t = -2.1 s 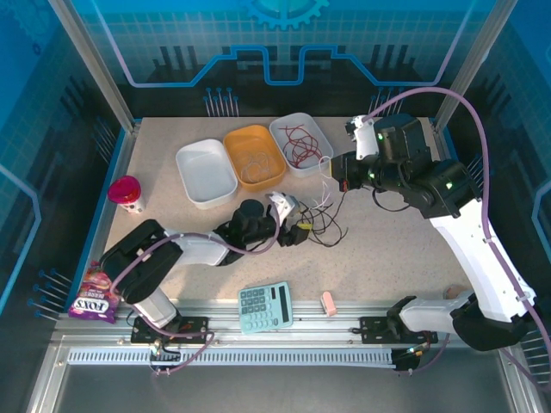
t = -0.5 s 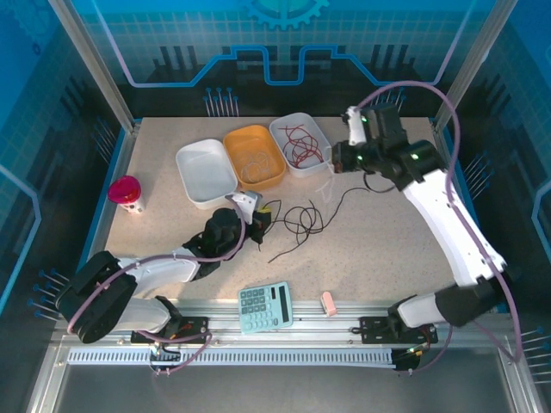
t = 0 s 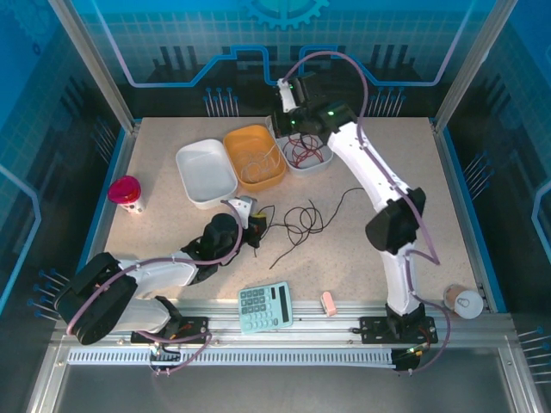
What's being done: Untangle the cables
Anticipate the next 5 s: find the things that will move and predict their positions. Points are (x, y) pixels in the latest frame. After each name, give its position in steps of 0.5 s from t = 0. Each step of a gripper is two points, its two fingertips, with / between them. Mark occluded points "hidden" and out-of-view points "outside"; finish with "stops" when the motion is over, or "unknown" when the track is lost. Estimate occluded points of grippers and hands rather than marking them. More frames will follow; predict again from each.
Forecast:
thin white cable: (269, 151) (259, 161) (258, 165) stops
robot's right gripper: (274, 123)/(275, 123) (262, 138)/(267, 137) (262, 147)/(273, 145) (293, 156)/(303, 154) (283, 154)/(295, 152) (277, 155)/(288, 153) (279, 156)/(283, 155) (280, 155)/(281, 155) (260, 154)/(261, 154) (258, 159)/(262, 157) (264, 150)/(275, 146)

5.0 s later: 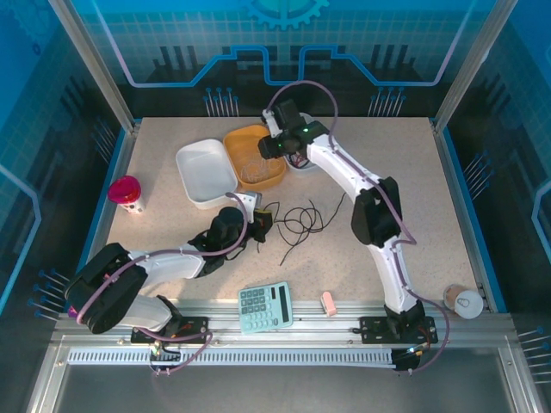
thin black cable: (281, 228) (284, 223) (289, 201) (278, 169) (226, 157) (205, 158) (208, 166) (210, 171) stops
robot's left gripper: (271, 212)/(271, 213) (273, 206)/(274, 206) (276, 186)/(277, 186) (261, 155)/(262, 155) (214, 141)/(214, 141) (186, 137)/(187, 137) (192, 140)/(192, 140) (194, 146)/(195, 146) (197, 154)/(207, 150) (215, 161)/(240, 153) (257, 227)/(278, 226)
robot's right gripper: (264, 150)/(275, 146) (284, 154)/(302, 149) (321, 179)/(352, 176) (357, 201)/(388, 206) (365, 203)/(396, 210) (361, 204)/(392, 211) (361, 204)/(392, 211) (361, 204)/(391, 211) (361, 204)/(391, 211) (361, 205)/(391, 214) (363, 215)/(393, 225)

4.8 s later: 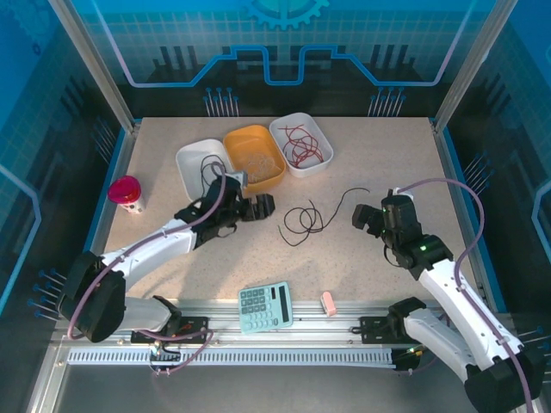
thin black cable: (300, 224) (300, 224) (300, 224) (291, 223) (270, 228) (249, 207) (227, 186) (213, 172) (210, 169) stops
robot's left gripper: (244, 205)/(270, 202) (268, 235)/(286, 235) (286, 233)/(286, 233) (278, 224)/(279, 224) (262, 210)/(263, 210) (236, 186)/(237, 186) (214, 163)/(215, 163) (204, 140)/(204, 140) (200, 133)/(201, 133) (196, 136)/(197, 136) (197, 137)/(197, 137)
robot's right gripper: (362, 211)/(393, 221) (361, 215)/(392, 225) (359, 215)/(389, 225) (329, 220)/(360, 221) (317, 219)/(347, 218) (318, 217)/(348, 217) stops

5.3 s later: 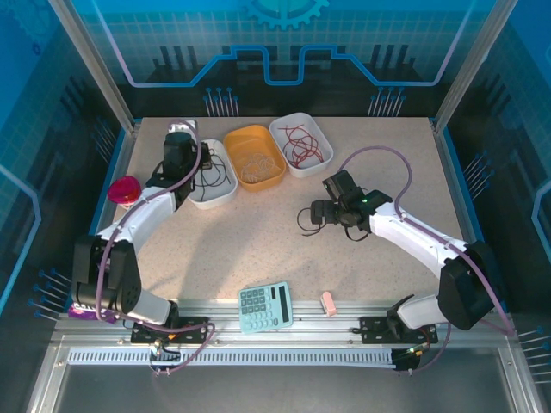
robot's left gripper: (198, 145)/(198, 145) (192, 164)/(193, 164) (205, 170)/(205, 170) (200, 178)/(210, 178) (187, 166)/(215, 164) (220, 178)/(251, 180) (272, 198)/(298, 206) (302, 210)/(317, 218) (295, 210)/(306, 216) (296, 212)/(303, 216) (299, 212)/(299, 213)
robot's right gripper: (319, 213)/(350, 214) (318, 214)/(349, 214) (318, 214)/(349, 214) (318, 214)/(349, 214) (318, 214)/(348, 214) (323, 216)/(354, 218) (339, 220)/(370, 227) (362, 223)/(391, 236) (360, 227)/(388, 239) stops

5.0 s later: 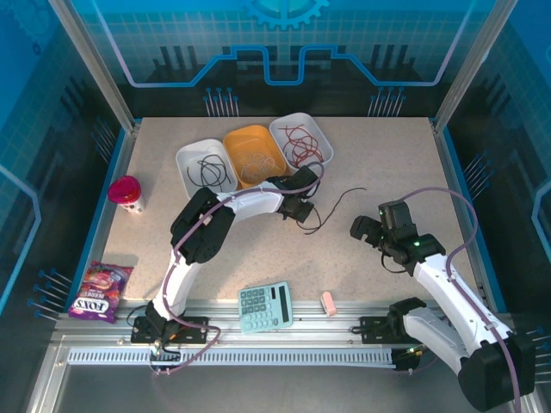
thin black cable: (324, 213) (325, 215) (315, 211) (263, 188) (218, 167) (190, 141) (178, 131) (189, 146) (200, 161) (209, 171) (209, 174)
robot's left gripper: (299, 212)/(299, 213) (299, 217)/(299, 217) (291, 207)/(291, 207) (248, 181)/(248, 181) (194, 154)/(195, 154) (167, 130)/(168, 130) (149, 115)/(149, 115) (165, 128)/(165, 128) (184, 151)/(185, 151) (198, 166)/(198, 166) (192, 162)/(197, 163)

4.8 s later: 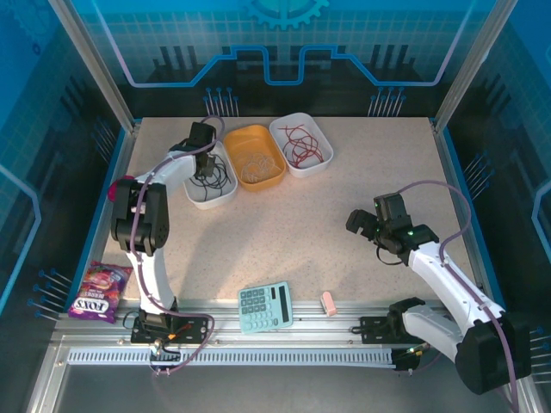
robot's left gripper: (196, 166)/(196, 166) (186, 160)/(202, 165) (177, 150)/(199, 154) (183, 145)/(193, 147) (192, 160)/(201, 161) (163, 173)/(196, 166) (161, 211)/(191, 202) (173, 210)/(203, 210) (183, 199)/(211, 202) (186, 188)/(213, 192) (188, 190)/(214, 194)
robot's right gripper: (354, 222)/(382, 235) (355, 222)/(382, 235) (355, 222)/(383, 235) (355, 222)/(382, 235) (354, 223)/(382, 236) (357, 222)/(385, 235) (368, 222)/(398, 231) (373, 210)/(406, 215) (377, 203)/(411, 205) (371, 206)/(402, 206) (359, 200)/(389, 197)

